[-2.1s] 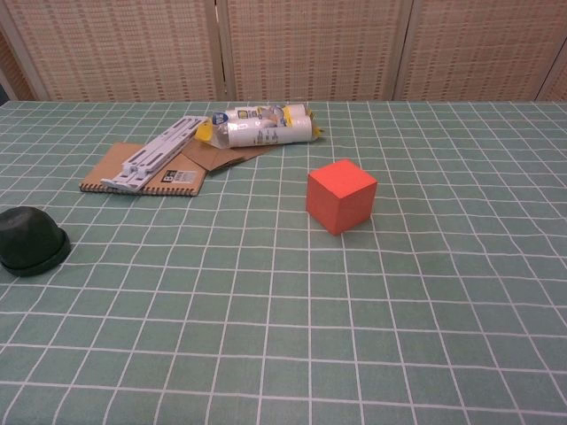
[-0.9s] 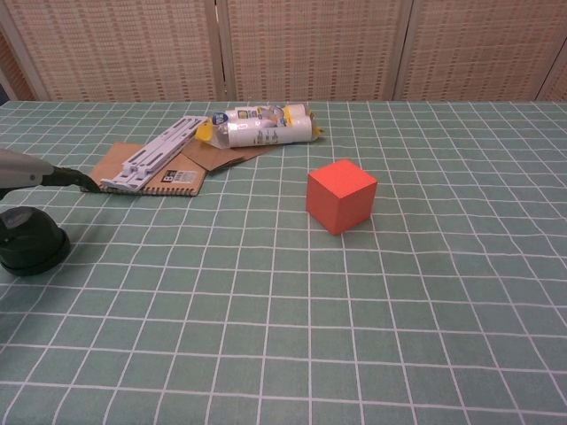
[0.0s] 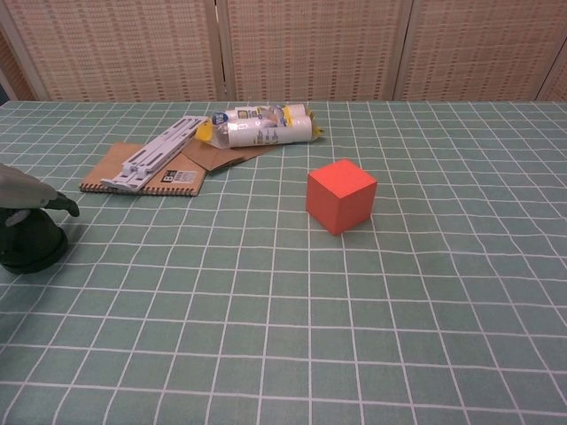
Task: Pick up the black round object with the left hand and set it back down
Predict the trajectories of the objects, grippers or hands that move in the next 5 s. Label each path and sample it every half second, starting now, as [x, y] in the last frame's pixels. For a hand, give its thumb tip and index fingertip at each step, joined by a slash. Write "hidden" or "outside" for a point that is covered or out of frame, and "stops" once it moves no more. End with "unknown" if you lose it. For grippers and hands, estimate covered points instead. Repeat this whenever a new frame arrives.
black dice cup: [27, 236] [26, 235] [29, 234] [55, 210] [98, 169] [84, 75] [64, 84] [45, 164] [7, 200] [1, 220] [0, 224]
black round cup base: [33, 249] [32, 248] [33, 246] [65, 219] [119, 175] [109, 72] [87, 81] [62, 170] [11, 210] [4, 231] [2, 235]
left robot hand: [3, 257]/[76, 215] [5, 262]/[73, 221] [9, 259]/[67, 228] [35, 232]/[90, 201] [79, 187]/[131, 152] [82, 69]/[87, 49] [55, 79]/[72, 61] [31, 178]/[78, 148] [0, 218]/[41, 189] [0, 236]/[41, 203] [0, 240]/[38, 203]

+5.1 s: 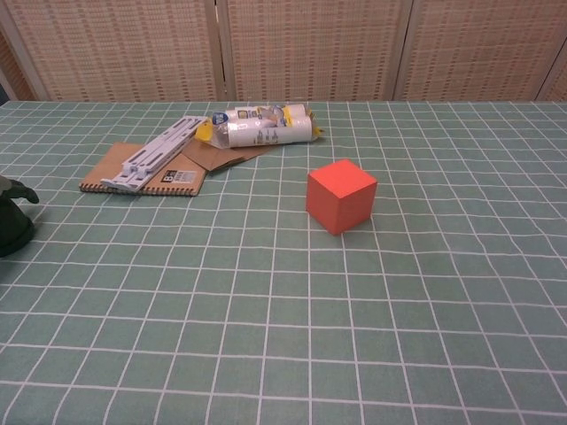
black dice cup: [0, 223] [0, 222] [0, 218] [0, 216] [0, 218] [0, 215] [1, 212] [5, 217] [4, 200] hidden hidden
black round cup base: [3, 235] [3, 234] [2, 230] [2, 229] [3, 231] [2, 228] [3, 225] [11, 233] [17, 240] stops
left robot hand: [0, 239]/[36, 202] [0, 237]/[24, 202] [0, 233]/[16, 204] [0, 231]/[17, 202] [0, 233]/[19, 200] [0, 229]/[17, 194] [0, 226]/[18, 188] [0, 228]/[37, 179] [0, 209]/[39, 158] [0, 201]/[14, 154] outside

